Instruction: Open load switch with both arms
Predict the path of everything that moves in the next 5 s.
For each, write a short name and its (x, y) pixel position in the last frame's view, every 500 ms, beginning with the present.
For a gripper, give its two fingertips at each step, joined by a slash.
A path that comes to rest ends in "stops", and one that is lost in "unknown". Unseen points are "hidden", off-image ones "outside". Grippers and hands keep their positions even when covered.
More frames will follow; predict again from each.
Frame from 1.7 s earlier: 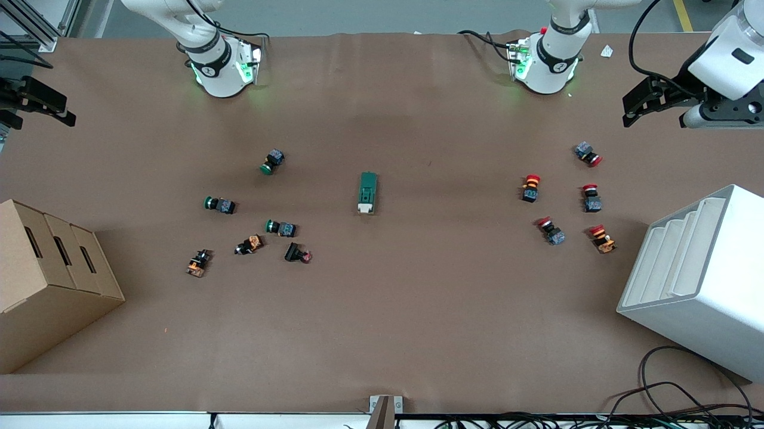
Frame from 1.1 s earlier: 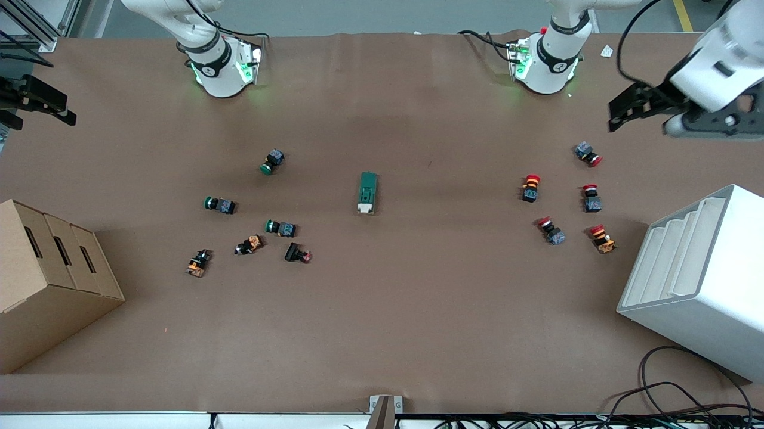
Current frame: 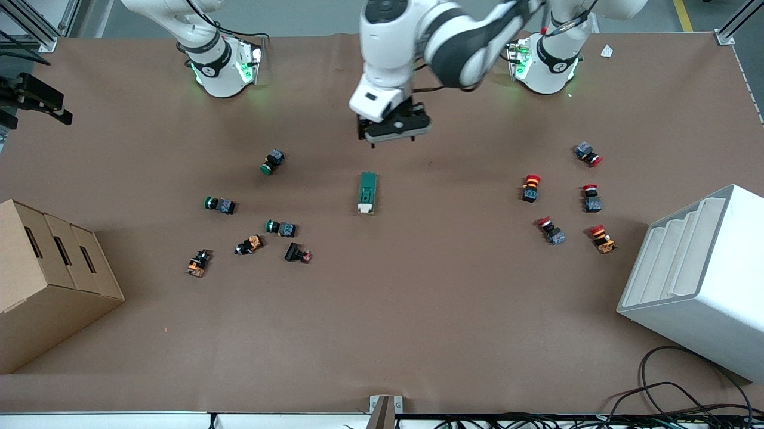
robot's left gripper: (372, 146)/(409, 139) (351, 163)/(382, 158) (342, 168)/(372, 166) (350, 172)/(380, 172) (352, 174)/(381, 176) stops
robot's right gripper: (18, 125)/(69, 121) (20, 134)/(71, 130) (36, 157)/(84, 153) (63, 180)/(106, 181) (135, 176)/(174, 191) (215, 180)/(244, 206) (289, 187)/(305, 218) (340, 192)/(350, 221) (354, 186)/(362, 215) (359, 171)/(367, 201) (356, 161)/(365, 192)

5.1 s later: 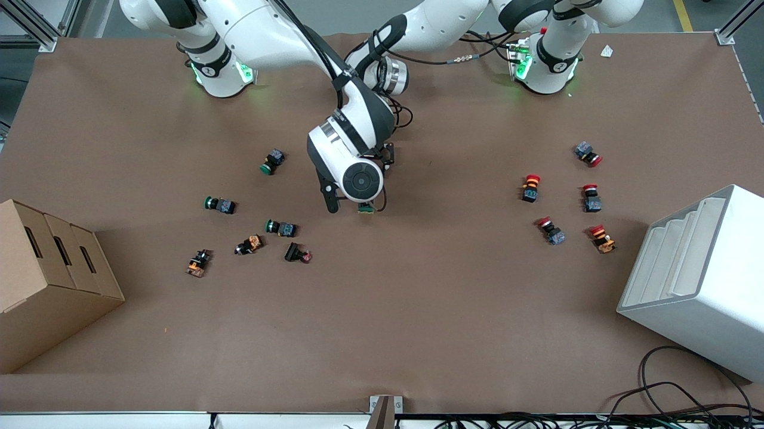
robot's left gripper: (353, 176)/(381, 178) (353, 176)/(381, 178) (353, 177)/(381, 179) (347, 179)/(376, 181) (338, 178)/(367, 176) (326, 172)/(358, 168) (342, 166)/(380, 164) (376, 171)/(419, 170) (489, 183)/(538, 187) (576, 173)/(631, 182) (604, 138)/(657, 144)
robot's right gripper: (356, 161)/(365, 191) (356, 153)/(366, 182) (356, 151)/(366, 180) (315, 170)/(331, 201) (197, 203)/(229, 224) (113, 216)/(153, 219) (82, 206)/(125, 208) (76, 202)/(118, 205) (73, 189)/(116, 192) (66, 179)/(111, 182) (63, 166)/(108, 169)

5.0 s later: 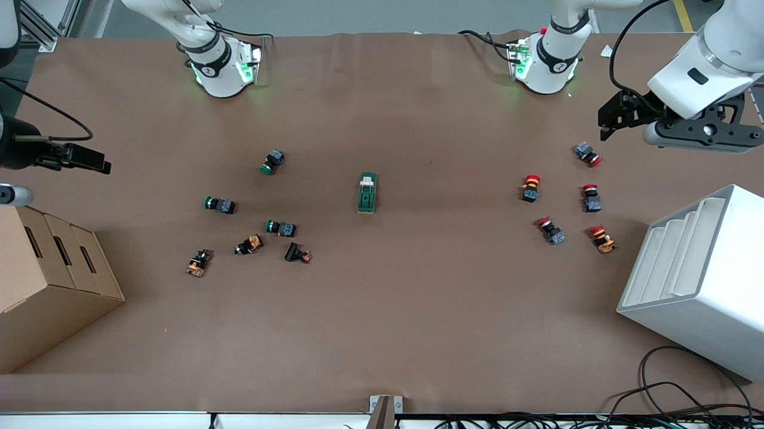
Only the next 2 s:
robot's left gripper: (604, 137)/(657, 144) (612, 122)/(663, 126) (616, 126)/(666, 129) (618, 126)/(669, 129) (627, 126)/(680, 130)
robot's right gripper: (63, 166)/(108, 169) (47, 154)/(94, 157) (51, 153)/(98, 156) (49, 135)/(96, 138) (44, 124)/(92, 127)

